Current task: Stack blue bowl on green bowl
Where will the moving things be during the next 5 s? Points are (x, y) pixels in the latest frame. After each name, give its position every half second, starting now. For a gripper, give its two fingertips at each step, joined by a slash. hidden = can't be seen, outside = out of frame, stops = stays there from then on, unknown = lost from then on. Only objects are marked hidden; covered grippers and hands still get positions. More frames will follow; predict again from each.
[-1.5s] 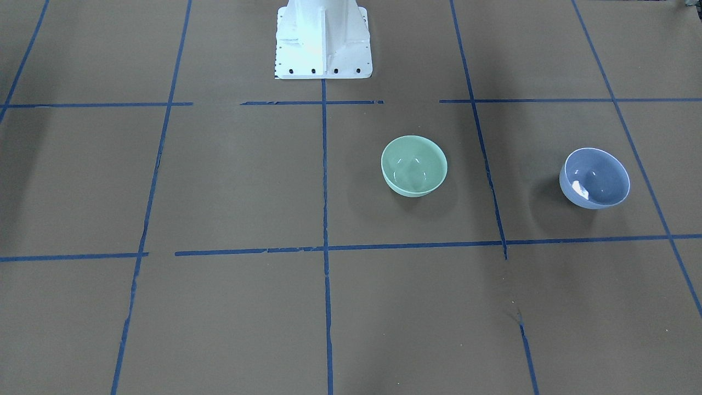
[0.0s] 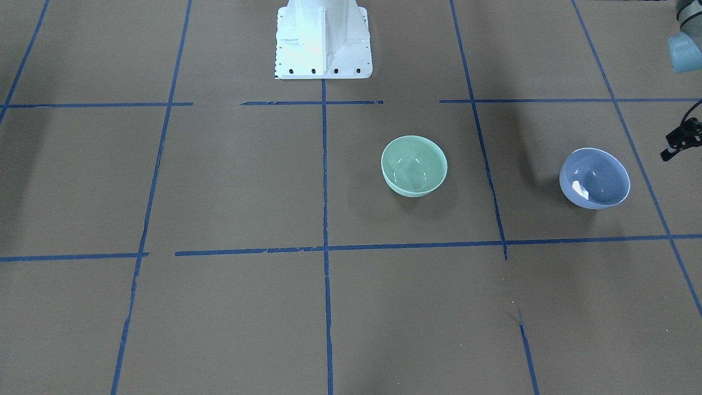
blue bowl: (595, 178) (595, 178) (594, 178) (592, 178) (534, 167) (470, 155) (424, 148) (414, 151) (414, 155) stops
robot's left gripper: (700, 165)/(662, 161) (654, 179)/(619, 178) (633, 181)/(613, 181) (622, 179)/(621, 179) (607, 157)/(606, 157) (515, 144)/(514, 145) (445, 141)/(443, 142) (439, 146)/(438, 147) (439, 148)/(438, 148) (441, 149)/(437, 150) (462, 138)/(432, 148)

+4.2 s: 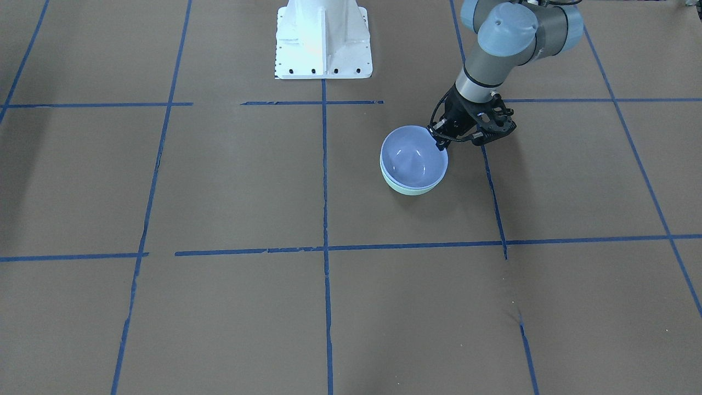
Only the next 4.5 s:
robot's left gripper: (439, 148)/(438, 149) (447, 145)/(432, 151) (491, 140)/(457, 147) (624, 144)/(582, 140) outside/(699, 120) outside outside stops

